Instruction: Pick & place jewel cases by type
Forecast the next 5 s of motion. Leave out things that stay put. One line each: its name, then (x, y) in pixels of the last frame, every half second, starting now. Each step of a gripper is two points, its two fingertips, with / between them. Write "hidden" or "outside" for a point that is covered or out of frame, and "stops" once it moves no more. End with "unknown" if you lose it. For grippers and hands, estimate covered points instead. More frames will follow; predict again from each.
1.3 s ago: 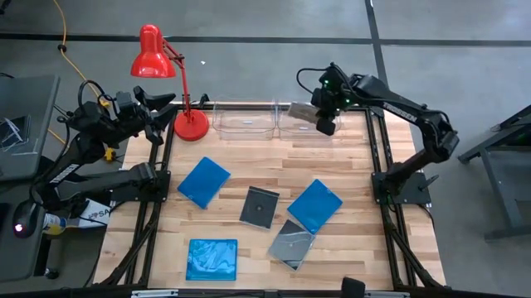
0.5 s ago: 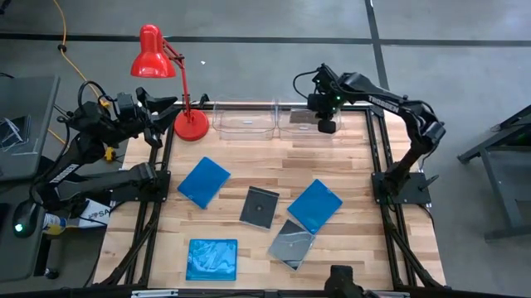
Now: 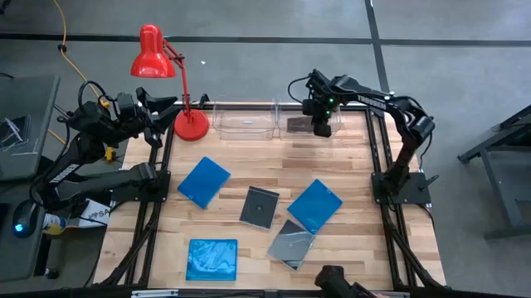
robot's left gripper: (179, 98)/(182, 108) (179, 98)/(182, 108) (179, 98)/(182, 108) (179, 98)/(182, 108) (179, 98)/(182, 108) (179, 98)/(182, 108) (179, 98)/(182, 108) (179, 98)/(182, 108) (185, 108)/(188, 117) (202, 130)/(203, 137) (206, 144)/(206, 152)
robot's right gripper: (311, 124)/(311, 124) (306, 124)/(306, 124) (309, 129)/(309, 129) (310, 131)/(310, 131) (311, 133)/(311, 130) (312, 136)/(312, 129) (312, 127)/(312, 118) (303, 119)/(305, 110) (291, 140)/(291, 130) (284, 160)/(285, 151) (287, 162)/(288, 153)

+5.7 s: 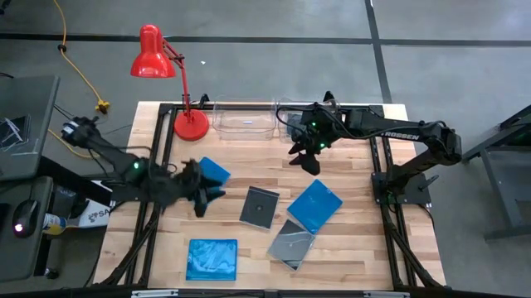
robot's left gripper: (222, 185)/(225, 193) (226, 207)/(232, 212) (223, 215)/(230, 221) (234, 221)/(241, 225) (237, 219)/(244, 222) (239, 220)/(245, 223) (238, 222)/(244, 225) (238, 223)/(244, 226) (237, 225)/(243, 227) (237, 223)/(244, 225) (239, 221)/(246, 223)
robot's right gripper: (289, 165)/(288, 155) (288, 170)/(288, 160) (286, 176)/(288, 167) (273, 183)/(277, 175) (273, 175)/(277, 168) (277, 184)/(281, 178) (280, 188)/(284, 183) stops

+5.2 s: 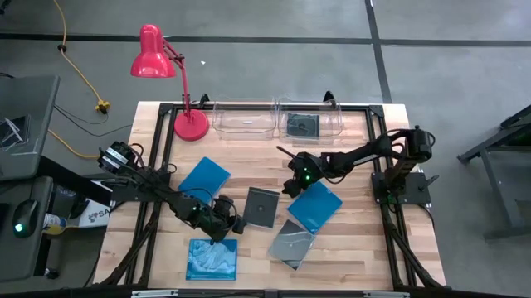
robot's right gripper: (282, 193)/(287, 189) (279, 197)/(283, 194) (279, 200)/(284, 197) (275, 199)/(281, 197) (266, 199)/(271, 196) (264, 198)/(268, 195) (263, 206)/(265, 203) (264, 208)/(267, 204) (265, 208)/(269, 204) stops

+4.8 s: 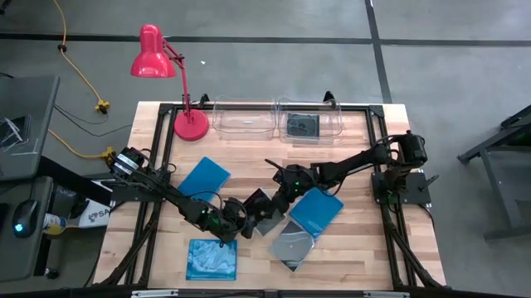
black jewel case: (264, 212) (263, 206) (272, 195) (287, 165) (308, 160) (330, 161) (353, 163) (388, 196) (424, 229) (378, 199) (317, 141)
robot's left gripper: (248, 218)/(254, 221) (248, 213)/(254, 217) (236, 198)/(243, 203) (236, 196)/(242, 202) (237, 196)/(243, 202) (242, 203)/(248, 210) (244, 205)/(250, 211) stops
robot's right gripper: (268, 206)/(268, 205) (268, 204)/(268, 204) (280, 193)/(280, 193) (298, 164)/(299, 164) (321, 141)/(321, 140) (341, 143)/(341, 143) (379, 159)/(378, 158) (431, 212)/(430, 211) (431, 221)/(430, 220) (388, 191)/(387, 190) (325, 133)/(325, 132)

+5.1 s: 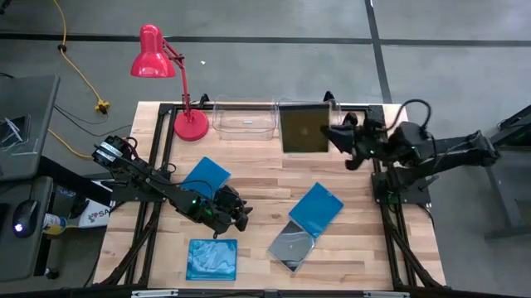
black jewel case: (304, 128) (308, 122) (310, 117) (310, 116) (311, 111) (318, 91) (325, 94) (317, 103) (311, 107) (306, 109) (309, 112)
robot's left gripper: (247, 203)/(252, 209) (247, 203)/(252, 209) (247, 202)/(252, 209) (251, 176)/(255, 185) (256, 159)/(259, 167) (256, 148)/(260, 156) (242, 129)/(243, 138) (225, 124)/(224, 135) (211, 123)/(210, 135) (206, 122)/(205, 134) (204, 123)/(202, 134)
robot's right gripper: (320, 128)/(320, 127) (319, 111)/(319, 111) (316, 117)/(317, 116) (320, 116)/(320, 116) (316, 108)/(317, 107) (322, 85)/(323, 85) (337, 102)/(337, 102) (318, 108)/(318, 108) (311, 113)/(311, 113) (310, 110)/(310, 110) (314, 118)/(314, 118)

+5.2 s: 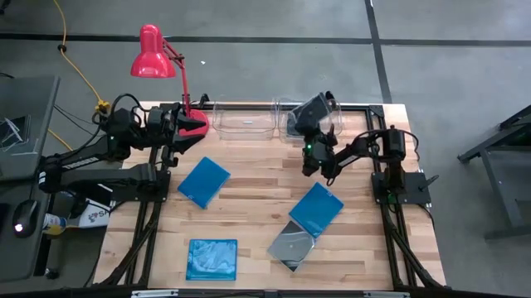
black jewel case: (309, 113) (307, 113) (304, 113) (301, 113) (298, 114) (300, 119) (304, 121) (310, 122) stops
robot's right gripper: (315, 117)/(316, 117) (314, 117)/(314, 117) (306, 114)/(307, 115) (303, 115)/(303, 115) (297, 115)/(300, 117) (297, 116)/(302, 118) (298, 115)/(304, 118) (294, 110)/(298, 114) (289, 97)/(292, 97) (308, 101)/(308, 96) (328, 125)/(325, 118)

